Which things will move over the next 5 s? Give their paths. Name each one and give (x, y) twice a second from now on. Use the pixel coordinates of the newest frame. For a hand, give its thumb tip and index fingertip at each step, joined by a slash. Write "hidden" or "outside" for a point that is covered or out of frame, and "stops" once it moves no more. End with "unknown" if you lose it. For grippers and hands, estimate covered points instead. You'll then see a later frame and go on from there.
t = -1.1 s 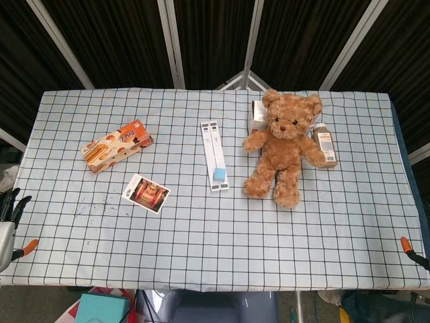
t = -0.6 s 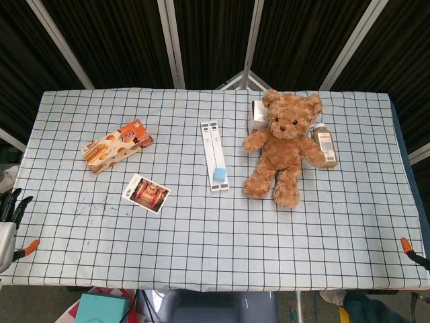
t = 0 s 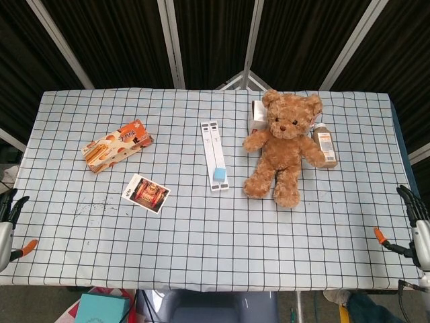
left hand: (36, 240)/(28, 196) (32, 238)/(24, 194) (28, 238)/(17, 194) (27, 237)/(17, 194) (29, 236)/(21, 193) stops
right hand: (375, 228)/(397, 188) (337, 191)/(349, 153) (314, 170)/(327, 137) (311, 164)/(318, 143) (313, 160)/(318, 146) (311, 162)/(319, 151) (308, 158)/(315, 145) (309, 157)/(316, 143) (314, 157)/(320, 143) stops

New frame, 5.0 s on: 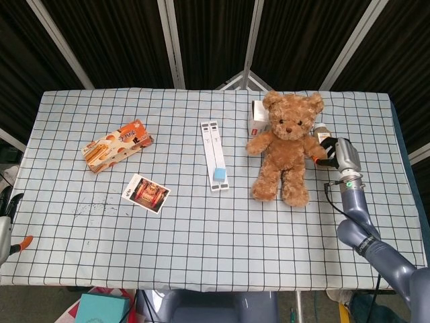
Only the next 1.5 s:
right hand: (313, 157)/(320, 144) (319, 172)/(329, 141) (351, 191)/(364, 156) (378, 222)/(388, 182)

